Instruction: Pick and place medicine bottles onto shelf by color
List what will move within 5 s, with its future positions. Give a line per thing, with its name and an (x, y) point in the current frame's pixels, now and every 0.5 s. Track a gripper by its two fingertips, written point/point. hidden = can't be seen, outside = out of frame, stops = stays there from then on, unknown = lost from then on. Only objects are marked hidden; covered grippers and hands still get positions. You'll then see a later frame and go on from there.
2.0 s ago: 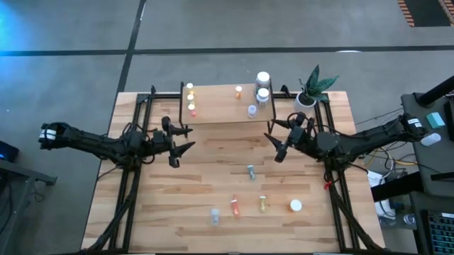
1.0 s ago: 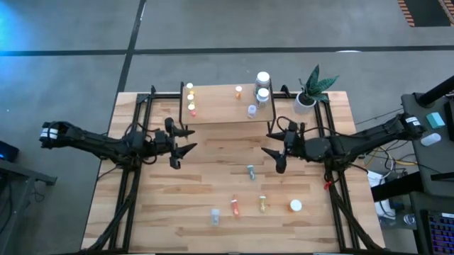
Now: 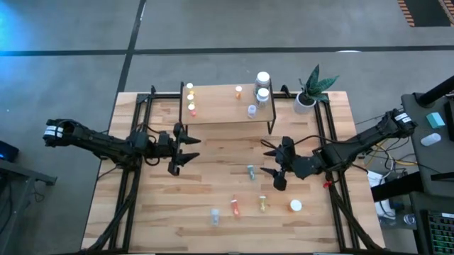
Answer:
robot's left gripper: (200, 141)/(199, 152) (200, 144)/(199, 155) (201, 146)/(200, 158) (199, 145)/(197, 157) (192, 143)/(190, 155) (191, 142)/(190, 154) (194, 143)/(193, 156) (199, 148)/(198, 160) stops
robot's right gripper: (260, 167)/(263, 155) (262, 175)/(265, 163) (271, 190)/(275, 180) (259, 178)/(266, 170) (249, 169)/(257, 162) (247, 170)/(255, 163) (248, 168)/(257, 163) (250, 169)/(257, 165) (250, 170)/(256, 167) (249, 171)/(254, 168) (241, 166)/(246, 163)

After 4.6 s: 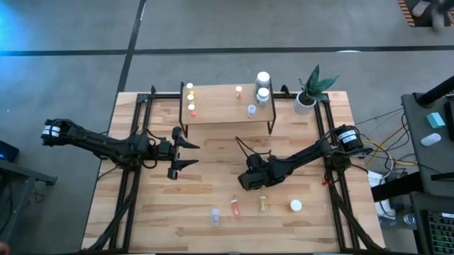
teal pill bottle: hidden hidden hidden (217, 147) (213, 113) (213, 97) (208, 105) (203, 113) (201, 120) stops
robot's left gripper: (199, 148)/(198, 160) (199, 148)/(198, 159) (197, 146)/(196, 158) (196, 146)/(195, 158) (193, 145)/(192, 157) (190, 139)/(190, 152) (195, 125)/(198, 135) (201, 120)/(203, 129) (205, 118)/(208, 128) (207, 122)/(208, 126) (207, 122)/(208, 126)
robot's right gripper: (249, 171)/(253, 168) (239, 163)/(244, 160) (229, 148)/(234, 144) (212, 143)/(216, 139) (207, 111)/(212, 107) (208, 95)/(212, 91) (205, 97)/(209, 92) (199, 111)/(201, 106) (197, 120)/(198, 114) (197, 120)/(198, 114) (200, 124)/(201, 118)

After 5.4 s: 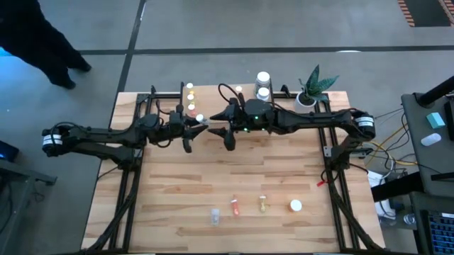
teal pill bottle: (201, 120) (209, 104) (216, 91) (221, 90) stops
robot's left gripper: (206, 120)/(207, 124) (212, 103)/(215, 106) (215, 90)/(219, 92) (218, 89)/(223, 90) (218, 89)/(222, 90) (216, 92)/(220, 92) (217, 93)/(221, 93) (218, 95)/(227, 97) (219, 101)/(228, 104) (218, 114)/(226, 121) (193, 126)/(200, 135)
robot's right gripper: (208, 129)/(210, 118) (222, 137)/(226, 122) (229, 147)/(234, 132) (229, 147)/(234, 132) (229, 147)/(234, 133) (229, 148)/(234, 133) (229, 148)/(234, 134) (229, 148)/(234, 134) (229, 148)/(234, 134) (230, 150)/(234, 135) (232, 157)/(235, 142)

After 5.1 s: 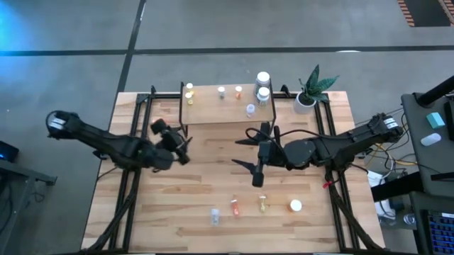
robot's left gripper: (186, 127)/(192, 136) (156, 133)/(161, 142) (156, 129)/(161, 138) (171, 133)/(175, 142) (189, 145)/(189, 155) (172, 145)/(169, 157) (167, 146)/(163, 160) (161, 151)/(156, 164) (161, 151)/(156, 165) (164, 152)/(159, 166) (165, 153)/(160, 166)
robot's right gripper: (232, 158)/(235, 142) (233, 161)/(235, 145) (233, 167)/(234, 151) (239, 175)/(242, 162) (260, 186)/(267, 177) (260, 190)/(268, 183) (257, 192)/(266, 187) (256, 193)/(265, 188) (256, 191)/(265, 187) (256, 197)/(269, 191) (256, 206)/(269, 200)

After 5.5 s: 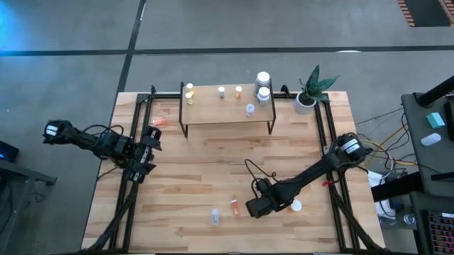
robot's right gripper: (256, 206)/(269, 201) (258, 204)/(267, 200) (260, 204)/(266, 201) (255, 205)/(260, 202) (256, 205)/(261, 202) (258, 205)/(263, 202) (253, 201)/(256, 199) (239, 183)/(242, 180) (213, 147)/(216, 143) (211, 111)/(214, 108) (218, 104)/(222, 102)

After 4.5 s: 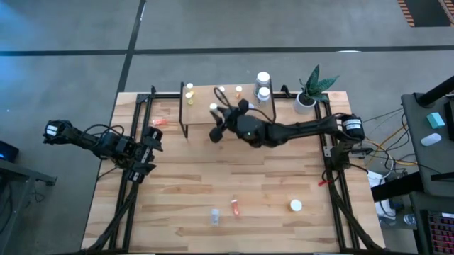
robot's right gripper: (211, 111)/(214, 108) (218, 104)/(222, 102) (218, 105)/(222, 102) (215, 105)/(219, 102) (216, 104)/(222, 101) (213, 109)/(221, 103) (212, 110)/(223, 103) (211, 120)/(223, 111) (220, 172)/(229, 159) (230, 205)/(237, 194) (230, 210)/(239, 198)

